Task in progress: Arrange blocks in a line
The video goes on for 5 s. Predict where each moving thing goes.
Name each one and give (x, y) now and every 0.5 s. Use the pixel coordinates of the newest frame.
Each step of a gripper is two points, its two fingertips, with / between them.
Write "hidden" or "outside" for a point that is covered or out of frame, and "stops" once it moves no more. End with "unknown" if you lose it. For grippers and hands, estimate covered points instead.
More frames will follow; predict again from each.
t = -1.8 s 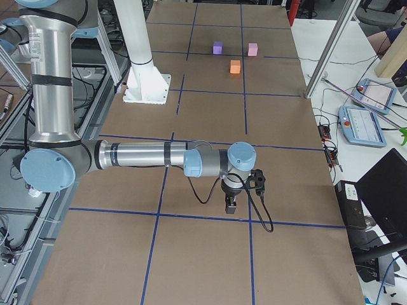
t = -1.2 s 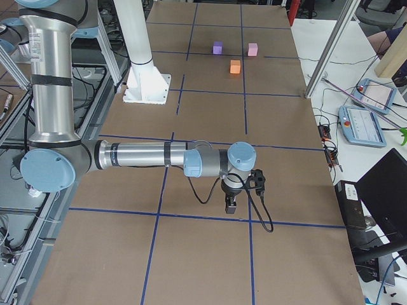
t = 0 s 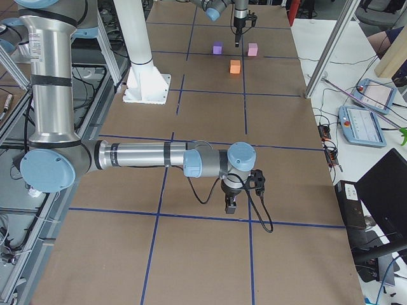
orange block: (235, 67) (235, 67) (235, 67) (235, 67) (235, 67) (235, 67) (236, 62) (238, 51) (239, 40) (239, 40) (238, 43)
right gripper (far arm): (237, 47)/(237, 43) (236, 55)/(237, 50) (236, 62)/(236, 58) (236, 66)/(236, 62) (235, 70)/(235, 65) (236, 70)/(236, 66) (237, 65)/(237, 61) (238, 54)/(238, 50) (239, 42)/(239, 39) (239, 42)/(239, 38) (239, 46)/(239, 42)

